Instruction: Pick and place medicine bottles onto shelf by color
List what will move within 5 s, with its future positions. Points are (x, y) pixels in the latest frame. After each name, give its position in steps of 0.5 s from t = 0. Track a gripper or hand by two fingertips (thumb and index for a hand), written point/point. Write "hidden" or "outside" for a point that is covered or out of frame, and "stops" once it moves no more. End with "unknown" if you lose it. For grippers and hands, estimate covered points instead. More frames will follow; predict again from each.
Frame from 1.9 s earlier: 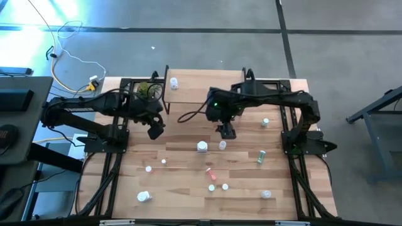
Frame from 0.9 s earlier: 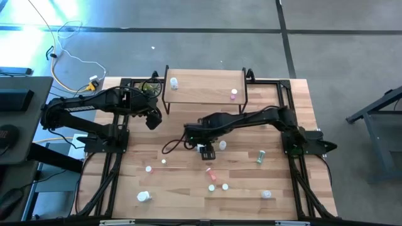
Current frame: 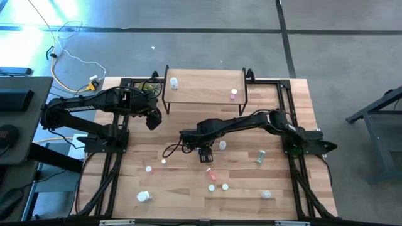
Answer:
large white bottle: (202, 147) (201, 142) (200, 119) (214, 96) (229, 72) (233, 71) (235, 74) stops
hand on the right: outside outside outside outside (273, 222)/(274, 217) (272, 221)/(273, 215) (270, 220)/(272, 212) (268, 220)/(270, 212) (264, 220)/(268, 208) (265, 220)/(268, 208) (275, 222)/(276, 215)
robot's left gripper: (152, 104)/(158, 113) (152, 104)/(158, 113) (152, 105)/(158, 113) (152, 105)/(158, 113) (152, 106)/(159, 113) (152, 106)/(159, 114) (152, 106)/(159, 114) (152, 107)/(159, 114) (153, 109)/(159, 117) (154, 112)/(159, 120) (151, 124)/(155, 133)
robot's right gripper: (203, 150)/(203, 143) (203, 144)/(203, 137) (203, 120)/(203, 113) (213, 99)/(213, 92) (231, 72)/(233, 65) (241, 73)/(243, 67) (239, 78)/(240, 72) (238, 79)/(238, 73) (236, 78)/(237, 70) (235, 78)/(237, 69) (237, 74)/(240, 64)

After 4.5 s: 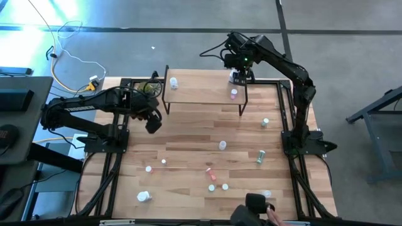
pink bottle with white cap: (150, 170) (150, 170) (150, 170) (150, 170) (150, 170) hidden hidden hidden hidden (153, 127) (156, 91)
hand on the right: (265, 220)/(268, 208) (275, 222)/(276, 215) (283, 224)/(286, 219) (286, 225)/(290, 221) (286, 225)/(290, 222) (286, 225)/(290, 222) (287, 225)/(290, 221) (287, 225)/(290, 221) (287, 225)/(290, 222) outside outside
robot's left gripper: (154, 112)/(159, 120) (151, 124)/(155, 133) (149, 143)/(152, 152) (145, 156)/(146, 166) (147, 161)/(148, 171) (148, 163)/(150, 173) (149, 165)/(150, 171) (150, 168)/(151, 173) (149, 157)/(150, 161) (154, 125)/(156, 130) (154, 87)/(157, 91)
robot's right gripper: (235, 78)/(237, 69) (237, 74)/(240, 64) (240, 67)/(244, 57) stops

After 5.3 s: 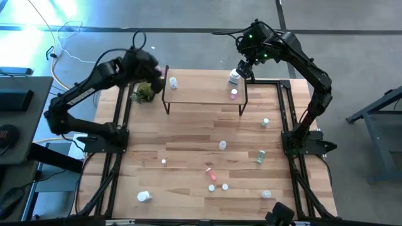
pink bottle with white cap: (159, 70) hidden hidden hidden hidden hidden hidden hidden hidden (182, 88) (182, 88)
robot's left gripper: (157, 67)/(161, 71) (166, 62)/(169, 66) (171, 67)/(174, 70) (176, 70)/(179, 73) (181, 82)/(183, 86) (182, 88)/(184, 91) (181, 86)/(183, 90) (180, 85)/(183, 90) (180, 83)/(183, 90) (180, 82)/(183, 89) (175, 83)/(177, 91)
robot's right gripper: (239, 66)/(245, 58) (239, 66)/(245, 58) (238, 66)/(245, 58) (238, 65)/(245, 58) (238, 65)/(245, 58) (238, 65)/(245, 59) (238, 65)/(245, 59) (238, 66)/(245, 59) (239, 73)/(246, 66) (239, 85)/(246, 77) (239, 103)/(245, 95)

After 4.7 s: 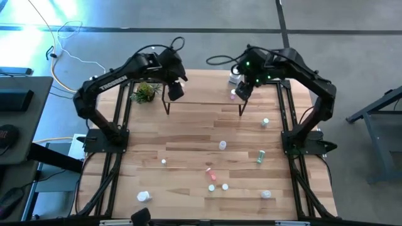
medium white bottle: (222, 146) (222, 146) (222, 146) (222, 146) (222, 146) (222, 146) (222, 146) (221, 145) (217, 144) (207, 117) (209, 88)
robot's left gripper: (178, 80)/(181, 87) (175, 88)/(177, 96) (178, 103)/(180, 110) (179, 117)/(181, 124) (172, 130)/(175, 137) (170, 133)/(173, 140) (170, 132)/(173, 139) (169, 131)/(172, 139) (165, 128)/(168, 136) (164, 119)/(168, 127) (164, 112)/(168, 119)
robot's right gripper: (239, 89)/(246, 81) (238, 112)/(244, 104) (234, 131)/(237, 123) (230, 142)/(230, 132) (223, 148)/(223, 138) (220, 148)/(220, 138) (221, 150)/(221, 140) (221, 148)/(221, 143) (215, 145)/(215, 141) (203, 120)/(204, 116) (205, 87)/(208, 82)

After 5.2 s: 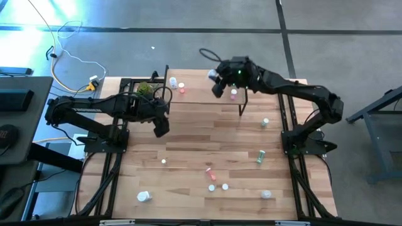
medium white bottle: (212, 75) (221, 63) (219, 80) (217, 93) stops
robot's left gripper: (164, 110)/(168, 118) (166, 105)/(170, 112) (166, 104)/(171, 111) (166, 106)/(171, 112) (167, 107)/(171, 114) (168, 113)/(171, 120) (165, 123)/(168, 132) (162, 140)/(165, 149) (159, 153)/(161, 163) (162, 157)/(163, 166) (164, 159)/(165, 168)
robot's right gripper: (210, 76)/(212, 72) (218, 63)/(221, 60) (215, 86)/(218, 82) (215, 96)/(217, 92) (217, 95)/(220, 90) (216, 91)/(220, 85) (215, 82)/(219, 76) (220, 71)/(225, 65) (224, 71)/(229, 64) stops

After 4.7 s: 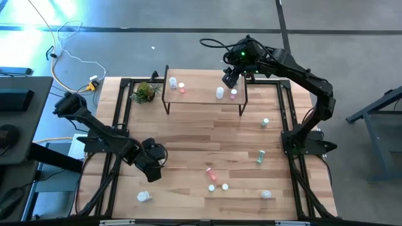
small white-capped vial: (164, 162) (164, 162) (164, 162) (164, 162) (173, 148) (182, 118) (173, 81) hidden hidden hidden hidden
robot's left gripper: (162, 157)/(164, 166) (164, 158)/(166, 167) (165, 161)/(165, 165) (165, 161)/(166, 164) (173, 147)/(175, 150) (183, 116)/(184, 119) (176, 72)/(178, 75) (167, 55)/(169, 57) (173, 65)/(175, 67) stops

